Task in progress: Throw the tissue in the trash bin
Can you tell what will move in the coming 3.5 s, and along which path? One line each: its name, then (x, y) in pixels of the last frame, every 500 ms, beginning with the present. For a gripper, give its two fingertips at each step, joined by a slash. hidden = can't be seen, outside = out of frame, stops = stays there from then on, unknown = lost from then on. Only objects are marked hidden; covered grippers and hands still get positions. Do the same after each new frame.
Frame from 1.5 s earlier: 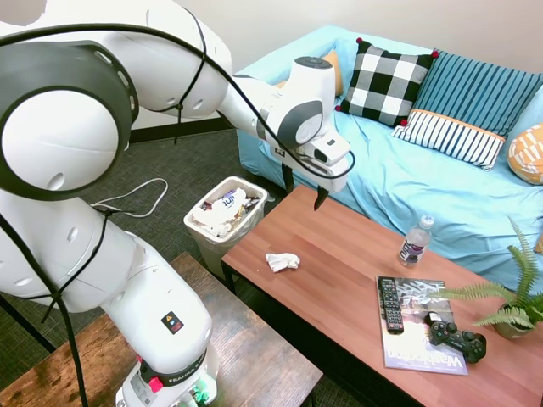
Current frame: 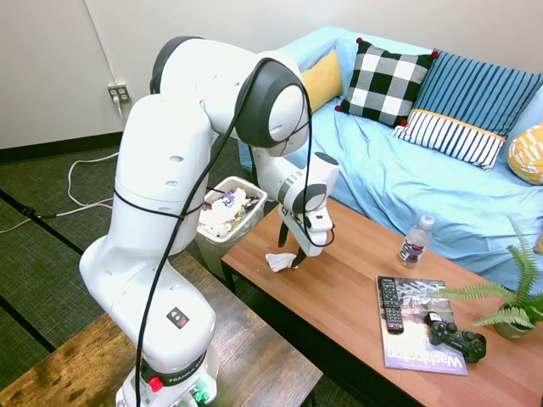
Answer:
crumpled white tissue: (282, 261) (282, 261) (283, 260) (290, 254) (284, 209) (248, 174) (231, 174) (224, 178)
robot gripper: (280, 247)/(293, 267) (280, 253)/(291, 271) (282, 256)/(290, 270) (287, 252)/(291, 262) (281, 206)/(284, 216) (247, 171)/(251, 180) (228, 172)/(233, 181) (221, 177)/(227, 186)

